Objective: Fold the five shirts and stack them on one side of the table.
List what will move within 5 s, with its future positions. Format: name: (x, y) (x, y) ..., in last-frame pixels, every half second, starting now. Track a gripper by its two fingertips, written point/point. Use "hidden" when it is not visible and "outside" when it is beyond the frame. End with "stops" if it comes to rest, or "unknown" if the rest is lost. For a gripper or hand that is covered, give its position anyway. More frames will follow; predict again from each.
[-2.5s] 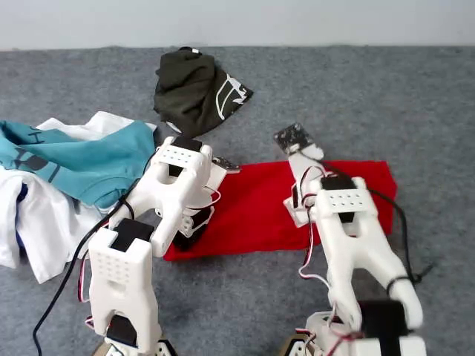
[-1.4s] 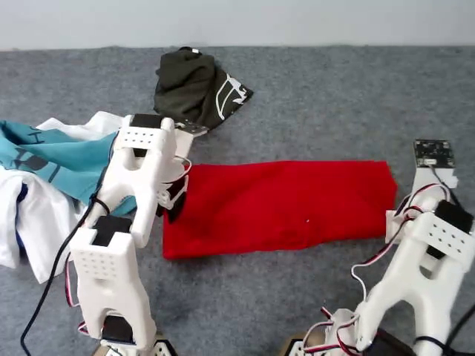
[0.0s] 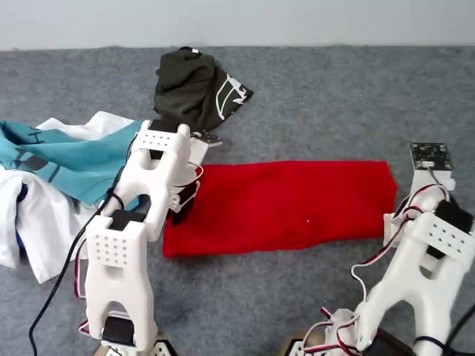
red shirt: (279, 207) (283, 202) (291, 201) (267, 197) (275, 198) (283, 199) (291, 199) (296, 199) stops
left gripper: (168, 222)/(174, 226) (182, 195)/(188, 199) (207, 199)/(213, 203) (161, 186)/(168, 190) (196, 185)/(202, 190) (230, 185)/(236, 189) (266, 187)/(272, 191) (292, 190)/(297, 195) (312, 195)/(318, 201) (335, 203)/(340, 209) (346, 201)/(360, 223)
right gripper: (402, 228)/(411, 231) (405, 232)/(414, 236) (421, 240)/(430, 245) (426, 245)/(435, 250) (427, 245)/(436, 250) (427, 245)/(436, 251) (426, 249)/(435, 254) (423, 252)/(432, 258) (420, 254)/(429, 259) (417, 257)/(426, 262) (415, 258)/(424, 264)

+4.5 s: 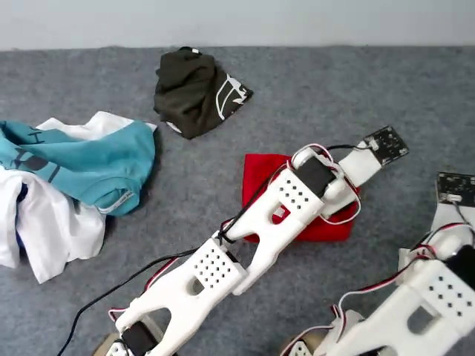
left gripper: (335, 203)/(340, 209) (346, 201)/(360, 223) (304, 157)/(328, 181) (212, 126)/(245, 139) (185, 179)/(218, 191) (184, 182)/(217, 194) (184, 182)/(217, 194) (184, 182)/(217, 194) (184, 182)/(217, 194) (183, 188)/(216, 200) (183, 193)/(215, 205)
right gripper: (417, 257)/(426, 262) (415, 258)/(424, 264) (414, 256)/(423, 261) (381, 230)/(390, 232) (311, 194)/(320, 192) (288, 193)/(296, 189) (308, 207)/(317, 205) (329, 221)/(337, 220) (315, 200)/(323, 198) (294, 188)/(302, 185) (331, 204)/(339, 202)

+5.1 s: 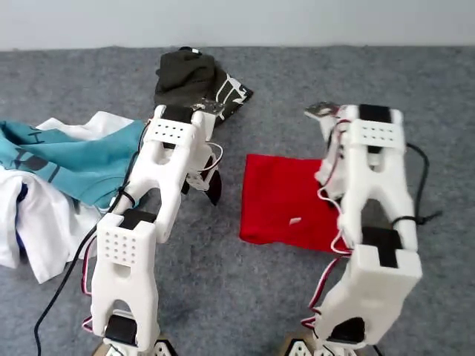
left gripper: (183, 194)/(215, 206) (183, 194)/(215, 206) (183, 194)/(215, 206) (183, 194)/(215, 206) (182, 199)/(214, 211) (181, 207)/(211, 219) (180, 209)/(211, 223) stops
right gripper: (341, 208)/(349, 207) (348, 201)/(357, 200) (345, 189)/(357, 189) (339, 176)/(356, 177) (341, 178)/(363, 180) (347, 190)/(376, 192) (355, 201)/(383, 205) (351, 196)/(376, 199) (345, 194)/(366, 195) (341, 193)/(355, 193) (342, 191)/(350, 191)

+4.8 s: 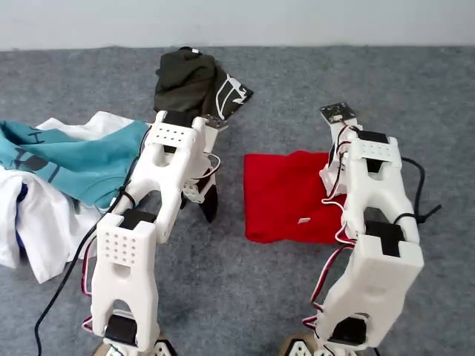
red shirt: (306, 197) (305, 194) (369, 176) (402, 188) (435, 201) (446, 206) (443, 208) (439, 210) stops
left gripper: (180, 209)/(211, 223) (180, 209)/(211, 223) (180, 209)/(211, 223) (180, 209)/(211, 223) (180, 209)/(211, 223) (180, 209)/(211, 223) (180, 209)/(211, 223) (180, 209)/(211, 223) (180, 209)/(211, 223) (181, 204)/(211, 218) (181, 198)/(212, 212)
right gripper: (341, 193)/(348, 193) (345, 188)/(353, 188) (418, 182)/(425, 185) outside outside outside outside (402, 231)/(416, 241) (421, 222)/(438, 235) outside outside

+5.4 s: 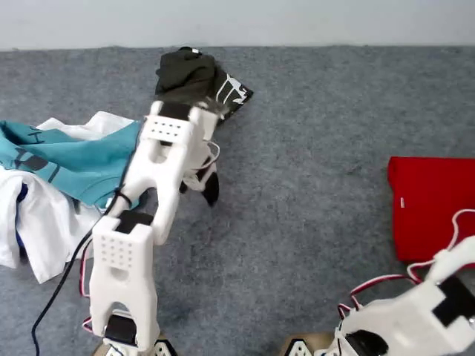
dark olive shirt with white print: (197, 92) (197, 92) (197, 92) (197, 92) (197, 92) (197, 94) (222, 114) (282, 162) (250, 209) (238, 212) (235, 215)
teal printed shirt: (83, 162) (84, 163) (85, 164) (88, 166) (91, 168) stops
left gripper: (181, 194)/(212, 207) (136, 192)/(169, 197) (91, 191)/(125, 188) (118, 160)/(144, 160) (163, 121)/(178, 128) (171, 103)/(182, 109) (199, 108)/(208, 113) (256, 147)/(266, 154) (193, 197)/(202, 203) (144, 178)/(166, 190) (130, 181)/(158, 196)
right gripper: outside outside (426, 239)/(436, 246) (423, 242)/(434, 249) (420, 245)/(430, 253) (420, 245)/(430, 253) (417, 248)/(427, 255) (410, 254)/(420, 261) (403, 250)/(413, 256) (393, 246)/(403, 251) (393, 246)/(403, 251)

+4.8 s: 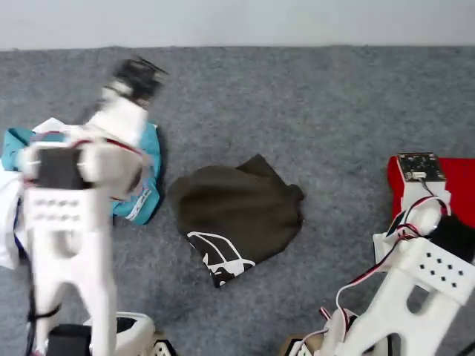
dark olive shirt with white print: (235, 215) (235, 215) (224, 198) (202, 139) (196, 151) (238, 159) (223, 185) (188, 209) (181, 207) stops
left gripper: (108, 171)/(142, 188) (163, 198)/(181, 208) (169, 168)/(180, 174) (154, 108)/(163, 115) (182, 105)/(191, 113) (209, 88)/(218, 98) (178, 137)/(186, 144) (124, 189)/(133, 192) (105, 193)/(113, 195) (100, 194)/(108, 197) (100, 197)/(108, 199)
right gripper: (393, 246)/(403, 251) (393, 246)/(403, 251) (392, 247)/(403, 252) (392, 248)/(402, 252) (391, 249)/(401, 253) (385, 256)/(395, 260) (381, 260)/(391, 264) (346, 253)/(357, 252) (271, 265)/(283, 253) (230, 277)/(242, 258) (227, 275)/(235, 263)

